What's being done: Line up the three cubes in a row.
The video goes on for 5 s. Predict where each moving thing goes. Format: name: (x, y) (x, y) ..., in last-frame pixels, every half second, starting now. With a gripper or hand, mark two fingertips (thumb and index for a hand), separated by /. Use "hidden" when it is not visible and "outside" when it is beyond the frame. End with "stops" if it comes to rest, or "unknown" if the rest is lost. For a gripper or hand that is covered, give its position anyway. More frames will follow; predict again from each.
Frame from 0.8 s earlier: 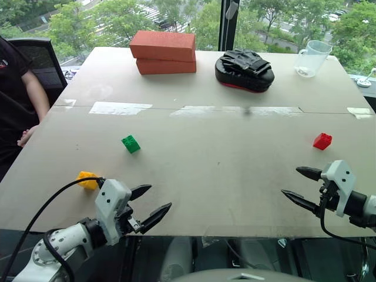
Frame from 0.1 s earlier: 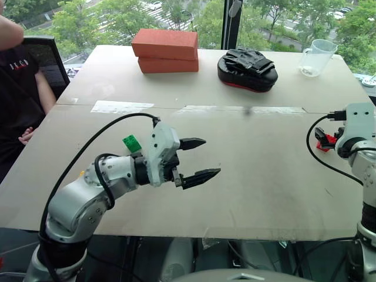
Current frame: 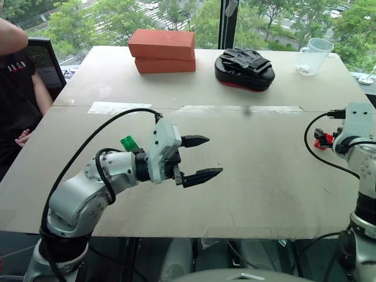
red toy brick: (323, 142) (320, 136) (263, 138) (239, 141) (237, 143) (239, 145) (239, 145) (241, 145) stops
green toy brick: (130, 144) (126, 145) (126, 145) (126, 145) (126, 145) (126, 145) (126, 145) (143, 141) (165, 137) (191, 141) (204, 141)
left gripper: (210, 139)/(223, 169) (211, 145)/(224, 175) (191, 156)/(203, 186) (181, 159)/(193, 190) (179, 158)/(192, 188) (152, 147)/(170, 167) (119, 135)/(144, 143) (135, 133)/(152, 142) (161, 130)/(169, 141) (189, 133)/(193, 145) (203, 134)/(205, 146)
right gripper: (333, 133)/(316, 130) (327, 132)/(314, 135) (265, 132)/(260, 143) (239, 133)/(238, 147) (236, 135)/(239, 149) (236, 134)/(236, 159) (238, 132)/(234, 166) (247, 135)/(240, 170) (258, 138)/(248, 172) (270, 143)/(259, 176) (282, 144)/(269, 176)
person's hand: (23, 132)/(16, 141) (19, 135)/(11, 143) (6, 136)/(5, 144) outside outside outside outside outside outside outside outside

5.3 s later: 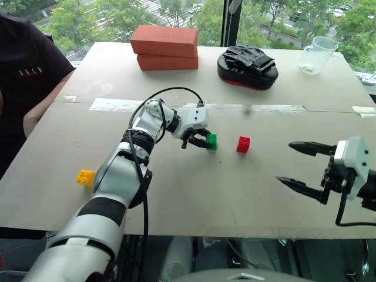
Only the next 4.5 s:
yellow toy brick: (88, 180) (88, 180) (88, 180) (89, 179) (93, 172) (116, 151) (168, 136) (175, 140) stops
left gripper: (211, 134)/(213, 146) (213, 130)/(212, 148) (152, 126)/(164, 141) (98, 146)/(120, 154) (85, 170)/(105, 174) (113, 151)/(124, 157) (167, 131)/(169, 144) (172, 133)/(174, 147) (170, 125)/(171, 143) (158, 120)/(160, 142)
right gripper: (288, 145)/(276, 177) (291, 137)/(281, 169) (264, 139)/(256, 175) (243, 144)/(238, 182) (237, 150)/(235, 189) (243, 150)/(240, 188) (258, 149)/(250, 186) (265, 147)/(255, 181) (269, 149)/(258, 181) (277, 153)/(263, 183)

